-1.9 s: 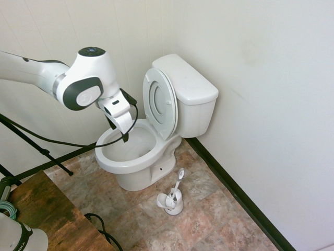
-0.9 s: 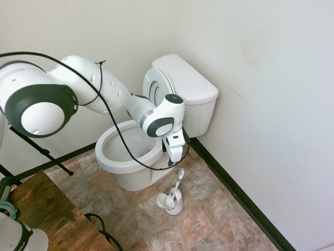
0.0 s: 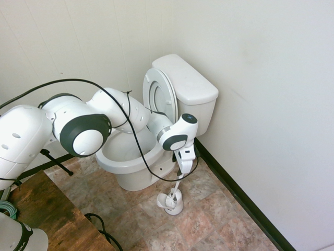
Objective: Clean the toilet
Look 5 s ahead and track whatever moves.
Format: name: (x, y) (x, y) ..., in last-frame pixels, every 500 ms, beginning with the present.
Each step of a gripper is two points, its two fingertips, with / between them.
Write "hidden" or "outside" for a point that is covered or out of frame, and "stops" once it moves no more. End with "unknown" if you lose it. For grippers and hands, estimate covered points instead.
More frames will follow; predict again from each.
white toilet brush: (175, 189) (175, 189) (175, 189) (175, 189) (175, 189) (175, 191) (171, 195) (167, 193) (161, 176) (144, 154) (121, 133)
robot gripper: (174, 162)/(180, 176) (178, 166)/(183, 180) (179, 167)/(184, 180) (180, 169)/(184, 178) (181, 172)/(183, 177) (180, 177)/(183, 181) (172, 187)/(174, 191) (164, 186)/(166, 190) (157, 165)/(159, 169) (137, 140)/(139, 143) (111, 116)/(113, 119)

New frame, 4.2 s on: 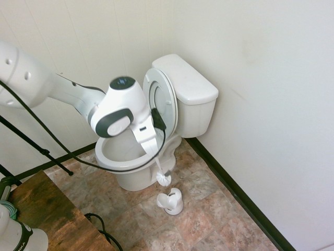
white toilet brush: (159, 166) (135, 146) (119, 130) (125, 129) (133, 129) (132, 128) (125, 129) (114, 140) (129, 140) (142, 139) (139, 129)
robot gripper: (153, 154)/(156, 157) (127, 130)/(129, 134) (108, 112)/(110, 115) (115, 111)/(118, 114) (124, 111)/(126, 115) (122, 110)/(124, 113) (112, 111)/(115, 115) (102, 123)/(105, 126) (120, 126)/(123, 129) (135, 126)/(137, 129) (132, 111)/(134, 114)

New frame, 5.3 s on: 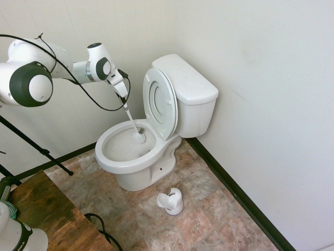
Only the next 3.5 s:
white toilet brush: (133, 122) (115, 105) (125, 105) (139, 149) (155, 172) (162, 180) (165, 184) (167, 186)
robot gripper: (124, 104)/(126, 107) (102, 81)/(104, 85) (108, 79)/(111, 83) (124, 126)/(127, 130) (146, 155)/(148, 158) (159, 165)/(161, 169) (163, 169)/(165, 172) (167, 172)/(169, 175)

